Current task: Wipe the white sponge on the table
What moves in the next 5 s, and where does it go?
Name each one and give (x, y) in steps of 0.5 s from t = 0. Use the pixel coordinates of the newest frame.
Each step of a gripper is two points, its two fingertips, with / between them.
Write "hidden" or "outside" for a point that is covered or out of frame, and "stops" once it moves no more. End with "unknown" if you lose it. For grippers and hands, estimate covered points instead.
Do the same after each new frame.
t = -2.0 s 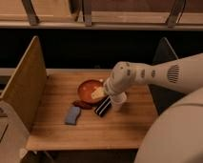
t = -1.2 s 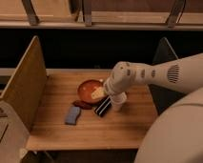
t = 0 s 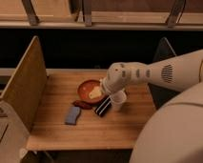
robot's right gripper: (93, 97)/(112, 88) (83, 101)/(101, 90) (74, 101)/(93, 89) (73, 102)/(91, 91) (66, 109)/(84, 100) (66, 109)/(85, 105) (65, 109)/(85, 105) (59, 114)/(78, 110) (61, 113)/(80, 109) (63, 116)/(81, 112) (66, 116)/(73, 114)

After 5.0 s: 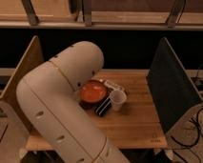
blue-grey sponge: hidden hidden (74, 111) (70, 112) (66, 113) (68, 114) (75, 113) (67, 106) hidden hidden (77, 114)
robot's right gripper: (66, 116)/(73, 114) (71, 112)/(72, 112) (76, 108)/(78, 108) (72, 104)/(73, 103) (66, 106)/(67, 106) (70, 113)/(72, 113) (77, 107)/(78, 106) (69, 97)/(70, 96) (61, 103)/(62, 102) (65, 112)/(66, 111) (78, 109)/(79, 108)

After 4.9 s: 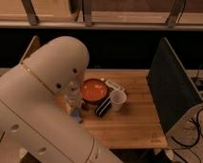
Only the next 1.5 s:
blue-grey sponge: (76, 115) (77, 107) (71, 108) (74, 112)
robot's right gripper: (75, 110)/(76, 110) (78, 101)/(79, 101) (67, 104)/(72, 100) (68, 110)/(82, 99)

